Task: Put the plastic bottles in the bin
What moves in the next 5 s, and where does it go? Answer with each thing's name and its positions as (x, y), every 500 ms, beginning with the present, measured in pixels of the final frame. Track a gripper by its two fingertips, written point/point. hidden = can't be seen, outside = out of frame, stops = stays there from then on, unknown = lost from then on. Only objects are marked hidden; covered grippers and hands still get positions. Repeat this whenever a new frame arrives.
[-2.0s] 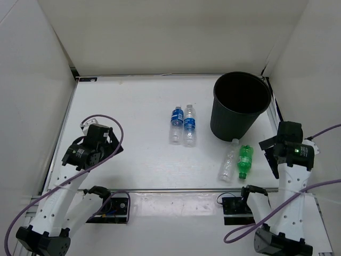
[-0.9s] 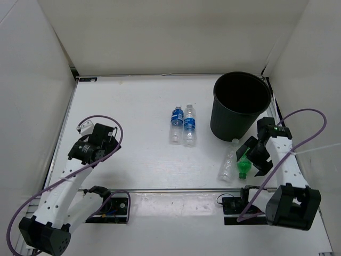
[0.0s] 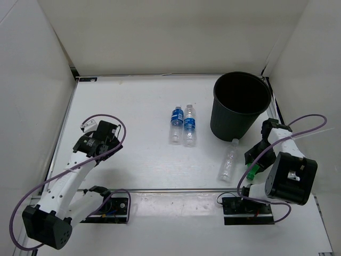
green plastic bottle: (256, 164) (262, 163) (261, 160) (250, 151) (245, 148) (247, 149) (247, 149) (248, 148) (247, 152) (262, 95) (240, 98)
robot's left gripper: (99, 159)/(116, 148) (99, 159)/(116, 147) (102, 159)/(119, 148) (106, 159)/(124, 151) (107, 160)/(125, 153) (108, 162)/(126, 155) (108, 164)/(126, 158) (107, 165)/(126, 159) (108, 163)/(126, 157) (109, 162)/(128, 156) (110, 159)/(128, 152)
robot's right gripper: (247, 165)/(256, 173) (256, 167)/(257, 168) (257, 157)/(271, 174) (261, 157)/(275, 170) (256, 151)/(270, 164) (244, 140)/(257, 153) (243, 138)/(255, 150) (246, 139)/(255, 148) (247, 141)/(257, 151) (264, 73)/(275, 84) (254, 65)/(267, 79)

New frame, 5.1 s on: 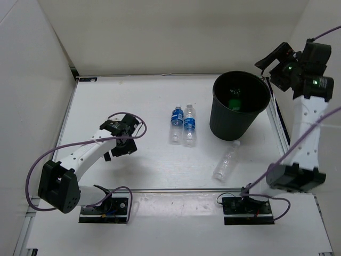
clear unlabelled bottle: (226, 161) (226, 161) (226, 161) (232, 148) (242, 123) (248, 92) (237, 92) (232, 99) stops
bottle with dark blue label: (176, 125) (176, 125) (176, 125) (176, 125) (176, 125) (176, 125) (176, 125) (176, 125) (176, 125) (173, 122) (158, 89)
robot's left gripper: (110, 159)/(128, 153) (110, 159)/(128, 153) (111, 160)/(129, 154) (111, 159)/(129, 153) (111, 160)/(129, 153) (122, 138)/(140, 131) (139, 125)/(157, 120) (161, 124)/(177, 120) (170, 125)/(184, 120) (169, 128)/(180, 125) (154, 96)/(167, 92)
robot's right gripper: (256, 64)/(270, 79) (232, 133)/(244, 146) (223, 153)/(236, 167) (221, 162)/(230, 170) (232, 131)/(239, 138) (250, 71)/(259, 79) (244, 81)/(261, 94) (242, 102)/(260, 114) (242, 106)/(261, 118) (243, 100)/(261, 113) (253, 96)/(264, 111)

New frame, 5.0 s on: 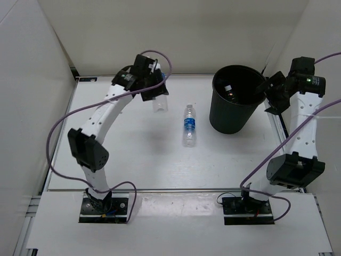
clear unlabelled bottle: (231, 97) (230, 97) (226, 103) (219, 122) (220, 125) stops
bottle with dark blue label: (159, 89) (155, 86) (159, 77) (162, 70) (170, 63) (197, 64) (235, 102) (231, 127) stops
bottle with light blue label: (190, 126) (190, 126) (190, 126) (185, 126) (182, 125) (184, 125) (184, 126) (185, 126) (185, 126) (184, 126) (186, 111)
black bin: (238, 99) (237, 99) (236, 103) (229, 123) stops
robot's left gripper: (155, 98)/(168, 93) (151, 95)/(164, 90) (155, 86)/(168, 81) (159, 80)/(172, 75) (163, 76)/(176, 70) (192, 64)/(205, 63) (228, 99)/(245, 107) (154, 65)/(175, 64) (171, 112)/(187, 112) (179, 118)/(194, 118) (178, 120)/(186, 120)
robot's right gripper: (254, 94)/(265, 110) (252, 107)/(253, 109) (253, 119)/(254, 120) (248, 136)/(249, 137) (242, 129)/(254, 142) (260, 104)/(275, 122) (265, 106)/(281, 125) (265, 107)/(281, 125) (248, 116)/(263, 132) (241, 119)/(256, 133) (239, 123)/(255, 137)

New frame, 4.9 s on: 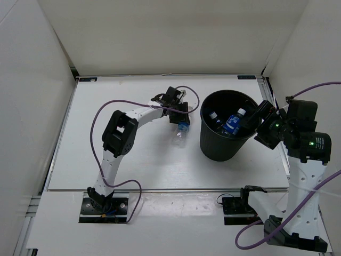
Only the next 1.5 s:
bottle with light blue label: (183, 127) (197, 55) (220, 97) (226, 114)
robot's left gripper: (181, 123)/(190, 123) (185, 45)/(197, 45) (228, 96)/(246, 106) (185, 80)/(209, 85)
robot's right gripper: (239, 123)/(254, 136) (240, 126)/(255, 140) (249, 119)/(265, 134) (259, 117)/(277, 133)

